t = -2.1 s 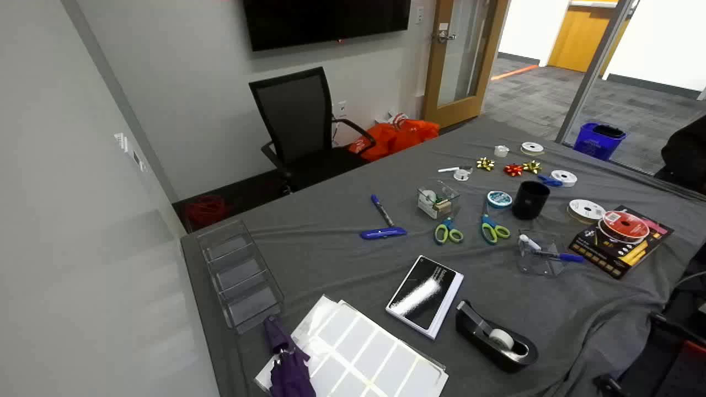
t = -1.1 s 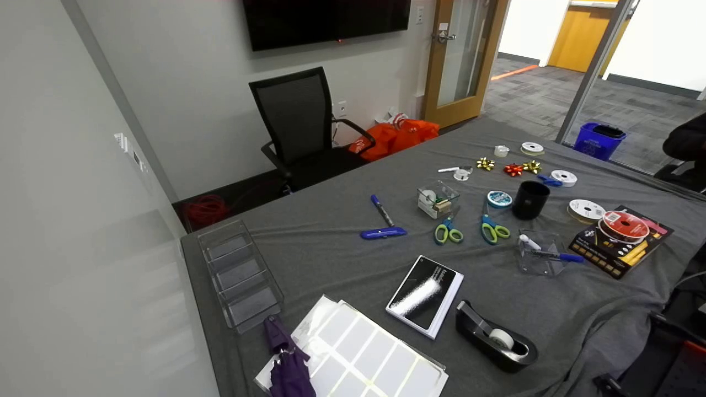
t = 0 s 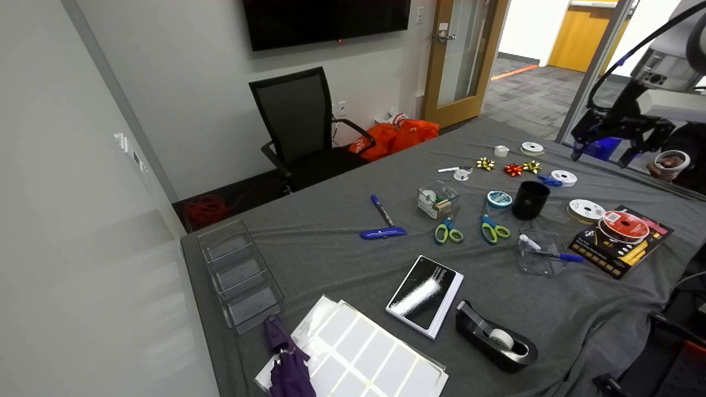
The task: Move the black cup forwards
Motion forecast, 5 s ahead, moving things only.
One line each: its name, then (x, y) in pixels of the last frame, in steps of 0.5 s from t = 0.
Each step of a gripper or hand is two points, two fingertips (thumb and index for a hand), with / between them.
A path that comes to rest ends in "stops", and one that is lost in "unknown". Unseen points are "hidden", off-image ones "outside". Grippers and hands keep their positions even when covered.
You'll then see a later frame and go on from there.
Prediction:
human hand: (666, 161)/(656, 171) (659, 165)/(649, 173) outside outside outside (698, 136)/(691, 144) (697, 132)/(699, 141) stops
gripper: (619, 163)/(577, 157) (585, 171)/(546, 160) (572, 172)/(535, 161) (570, 174)/(533, 162) (553, 196)/(520, 183) (545, 204)/(514, 191) (541, 215)/(511, 203) (540, 218)/(511, 205) (542, 217)/(513, 205) (535, 218)/(515, 210) (526, 216)/(520, 214)

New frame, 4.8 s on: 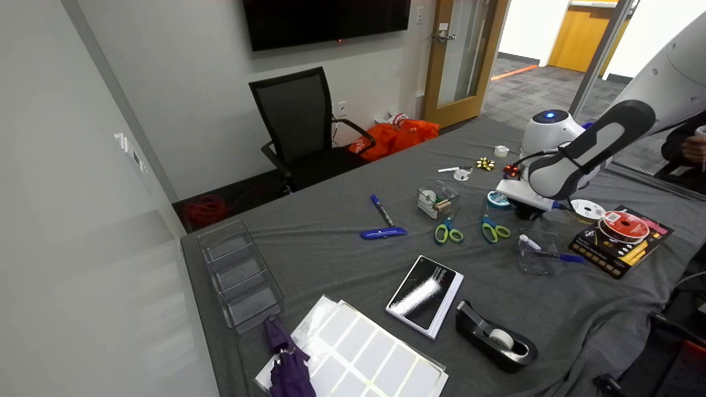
black cup: (531, 201) (531, 201) (527, 195) (516, 181) (502, 167) (489, 159) (478, 156) (475, 163) (471, 170) (469, 175) (469, 177)
human hand: (698, 137)/(703, 144) (698, 126)/(703, 134) (689, 120)/(697, 126) (665, 111)/(671, 118) (642, 107)/(648, 116) (646, 112)/(645, 120) (653, 121)/(647, 129) (663, 119)/(662, 126) (673, 116)/(676, 124) (678, 116)/(683, 124) (676, 119)/(682, 125)
gripper: (529, 217)/(518, 213) (527, 216)/(521, 213) (523, 211)/(517, 209) (508, 197)/(503, 194) (496, 180)/(491, 177) (482, 173)/(477, 171) (477, 171)/(472, 170) (474, 183)/(468, 183) (472, 186)/(467, 186) (472, 191)/(467, 191) (474, 192)/(469, 192)

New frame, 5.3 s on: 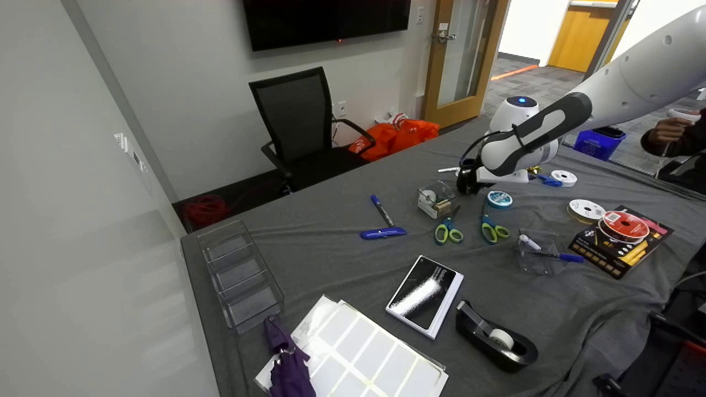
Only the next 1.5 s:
human hand: (675, 120)/(682, 126) (680, 114)/(687, 121) (693, 103)/(699, 112) (700, 97)/(705, 107)
gripper: (474, 193)/(469, 192) (481, 188)/(466, 187) (493, 180)/(468, 178) (504, 175)/(477, 174)

